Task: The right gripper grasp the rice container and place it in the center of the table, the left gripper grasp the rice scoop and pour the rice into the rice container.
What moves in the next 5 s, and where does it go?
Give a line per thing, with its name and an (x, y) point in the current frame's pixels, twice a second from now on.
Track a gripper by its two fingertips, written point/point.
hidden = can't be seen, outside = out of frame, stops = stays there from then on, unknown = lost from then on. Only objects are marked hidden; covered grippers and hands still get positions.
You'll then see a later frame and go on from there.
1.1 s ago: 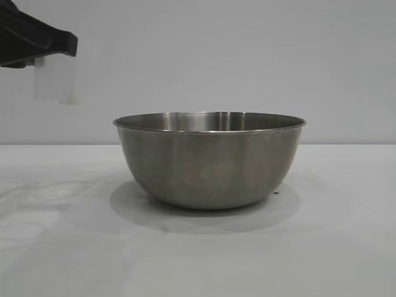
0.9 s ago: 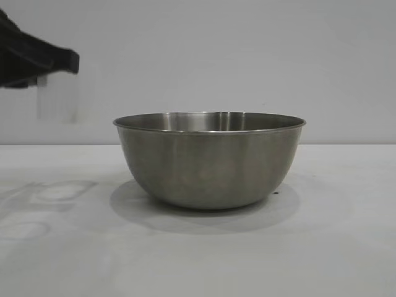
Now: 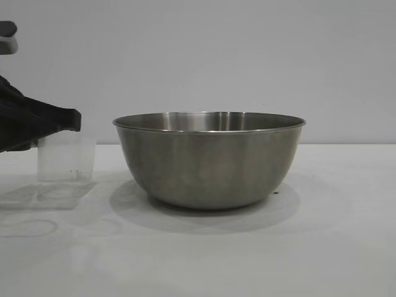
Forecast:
clear plastic measuring cup: (66, 147) (66, 153) (67, 160) stops
robot's left gripper: (39, 140)/(39, 140) (37, 148)/(37, 148) (39, 153)/(39, 153) (31, 161)/(38, 161) (15, 168)/(26, 167) (2, 159)/(12, 159) outside outside outside outside outside

